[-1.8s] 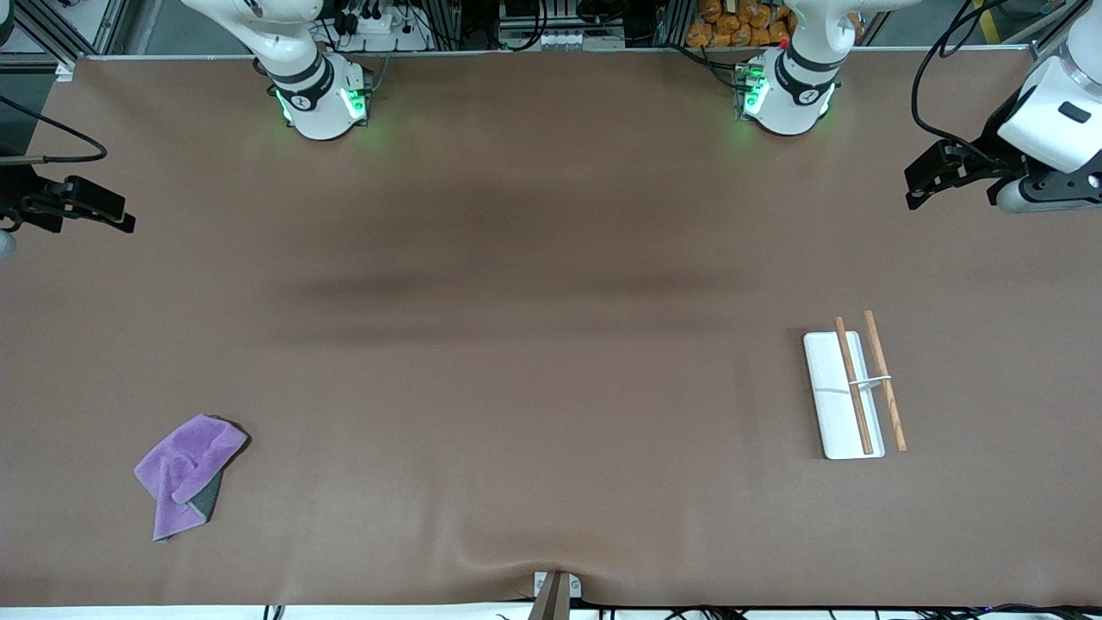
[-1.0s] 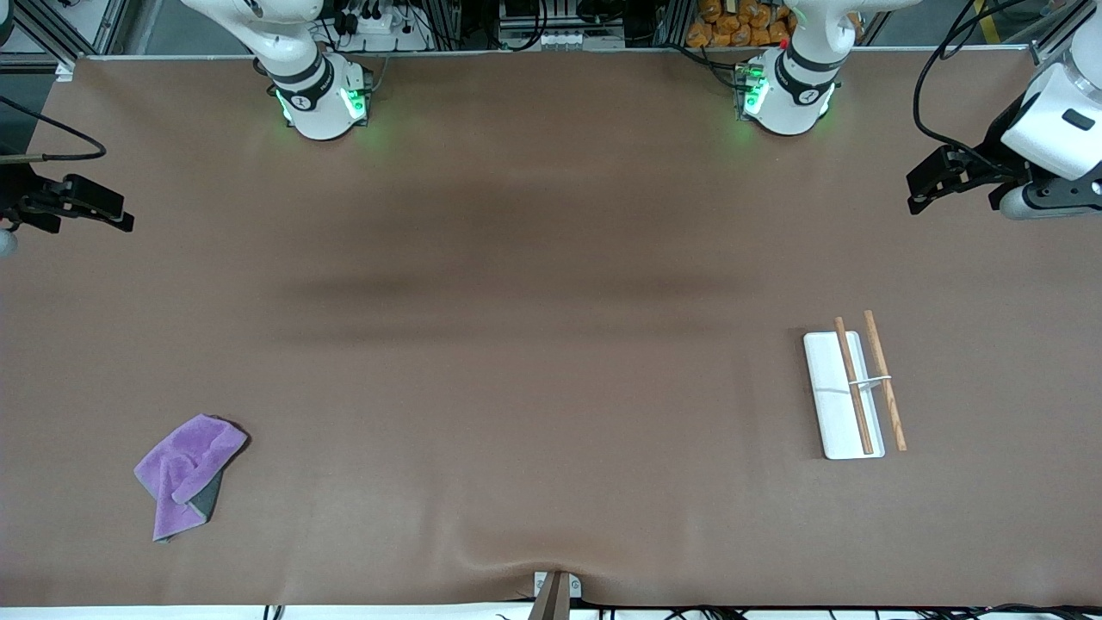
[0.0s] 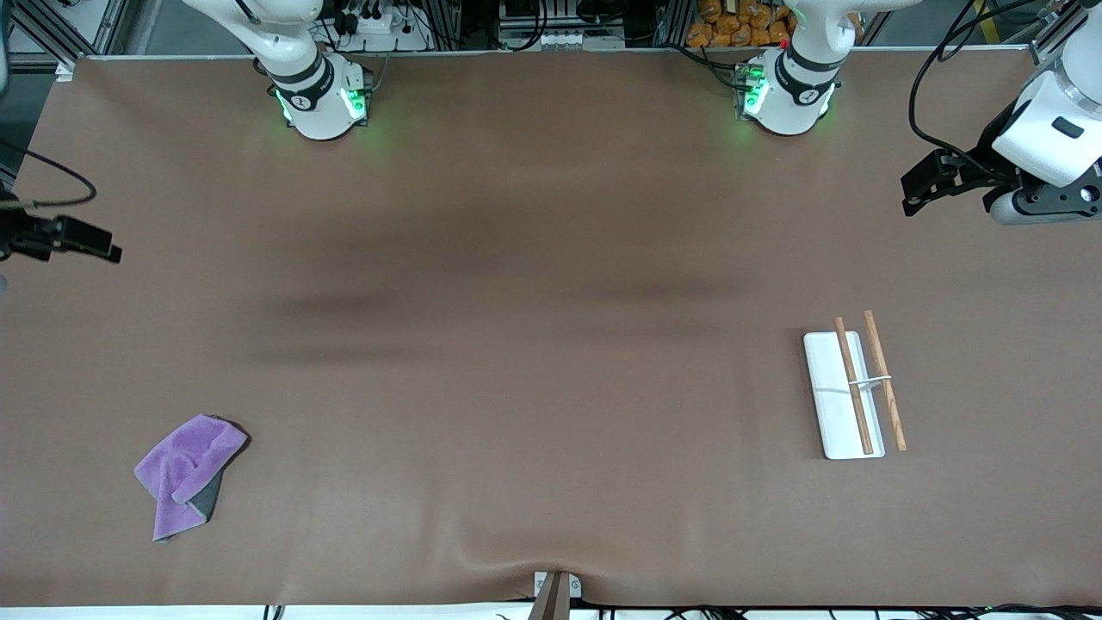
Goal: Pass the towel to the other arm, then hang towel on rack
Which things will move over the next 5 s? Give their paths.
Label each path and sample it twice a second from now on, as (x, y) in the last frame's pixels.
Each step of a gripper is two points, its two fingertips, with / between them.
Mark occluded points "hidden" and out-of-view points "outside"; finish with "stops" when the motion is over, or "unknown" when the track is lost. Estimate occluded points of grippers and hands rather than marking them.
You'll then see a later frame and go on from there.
purple and grey towel: (189, 472) (189, 472) (189, 472) (189, 472) (189, 472) (189, 472) (190, 475) (191, 479) (202, 478) (282, 461) (407, 418)
robot's right gripper: (52, 252)/(116, 254) (60, 341)/(128, 337) (108, 426)/(169, 417) (151, 448)/(205, 444) (201, 442)/(247, 451) (195, 446)/(239, 456) (217, 451)/(228, 454) (220, 455)/(221, 456) (192, 463)/(193, 463) (242, 445)/(244, 445) (382, 403)/(383, 402)

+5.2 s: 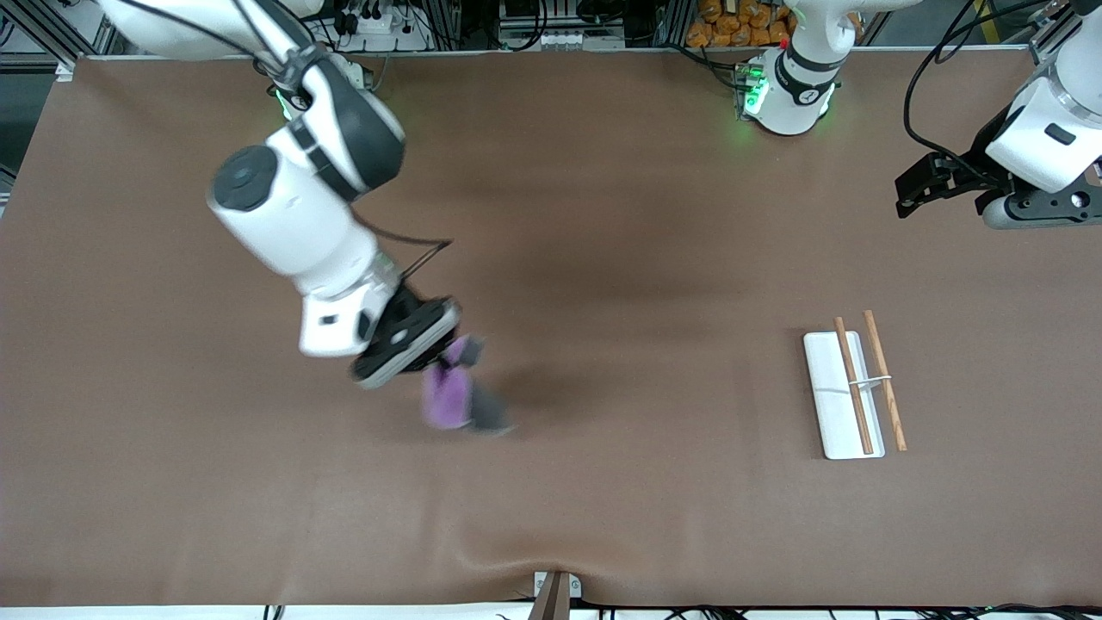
purple and grey towel: (460, 393) (542, 327) (571, 302) (597, 280) (618, 262) stops
robot's left gripper: (902, 212)/(974, 209) (897, 216)/(969, 213) (881, 222)/(949, 221) (842, 245)/(906, 243) (759, 287)/(812, 271) (685, 304)/(734, 279) (630, 300)/(670, 268) (611, 302)/(649, 268) (611, 296)/(641, 267) (612, 283)/(635, 261) (618, 274)/(625, 267)
robot's right gripper: (447, 367)/(448, 366) (549, 293)/(550, 292) (608, 250)/(609, 249) (630, 227)/(631, 226) stops

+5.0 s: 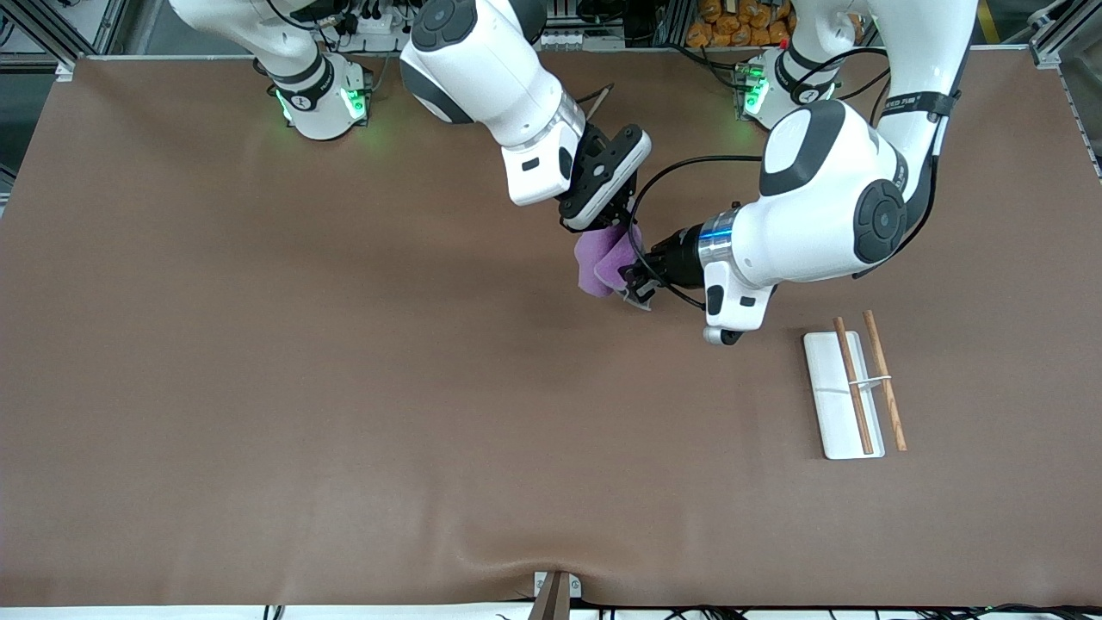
purple and grey towel: (611, 263) (615, 266) (656, 279) (733, 300) (788, 332) (829, 328) (836, 352) (834, 365) (838, 368) (846, 369) (855, 370)
robot's left gripper: (620, 273)/(624, 268) (630, 276)/(631, 275) (686, 286)/(687, 285) (771, 293)/(772, 292) (831, 302)/(832, 302) (872, 314)/(873, 314) (882, 334)/(883, 333) (882, 349)/(883, 349) (885, 356)/(886, 356) (910, 364)/(911, 364) (931, 368)/(932, 368)
robot's right gripper: (629, 223)/(630, 222) (628, 224)/(629, 223) (616, 234)/(634, 214) (558, 244)/(602, 198) (360, 297)/(418, 268) (213, 297)/(279, 284) (114, 254)/(184, 245) (63, 224)/(131, 219) (40, 221)/(108, 219) stops

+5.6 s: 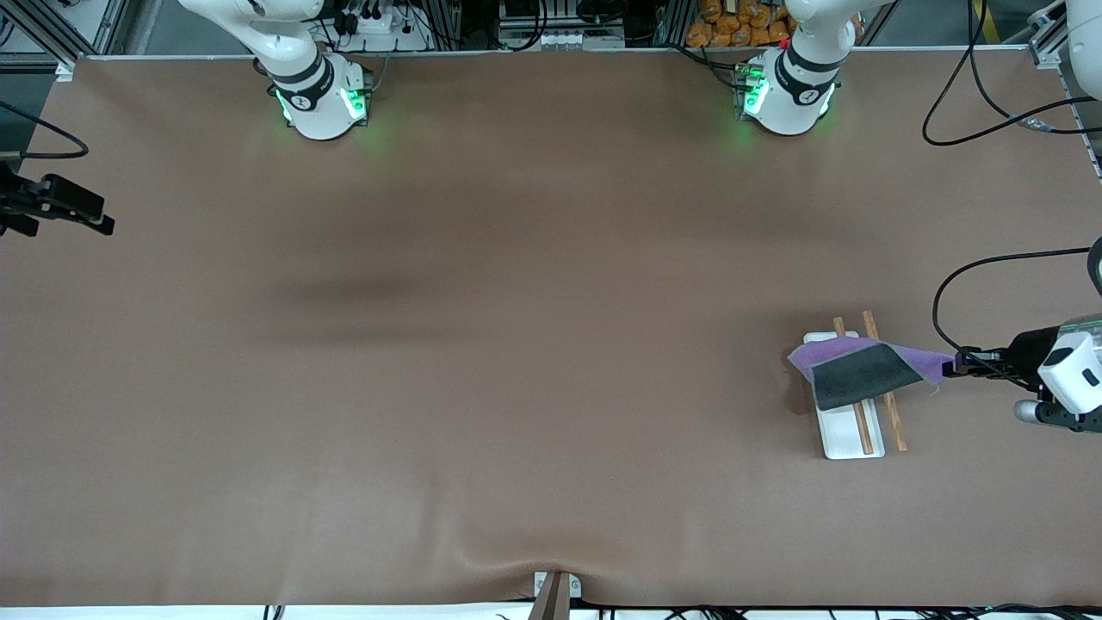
robot's left gripper: (946, 372)/(947, 372) (945, 372)/(965, 377) (966, 370)/(1015, 380) (989, 338)/(1047, 348) (978, 295)/(1041, 299) (981, 251)/(1046, 250) (942, 240)/(1013, 232) (932, 230)/(1003, 222) (944, 222)/(1018, 211) stops
robot's right gripper: (39, 230)/(109, 228) (33, 235)/(104, 234) (28, 234)/(98, 234) (20, 232)/(90, 234) (20, 233)/(87, 235) (22, 233)/(88, 235) (22, 235)/(90, 234) (25, 236)/(93, 234) (38, 237)/(103, 235) (51, 237)/(116, 236) (51, 237)/(116, 236)

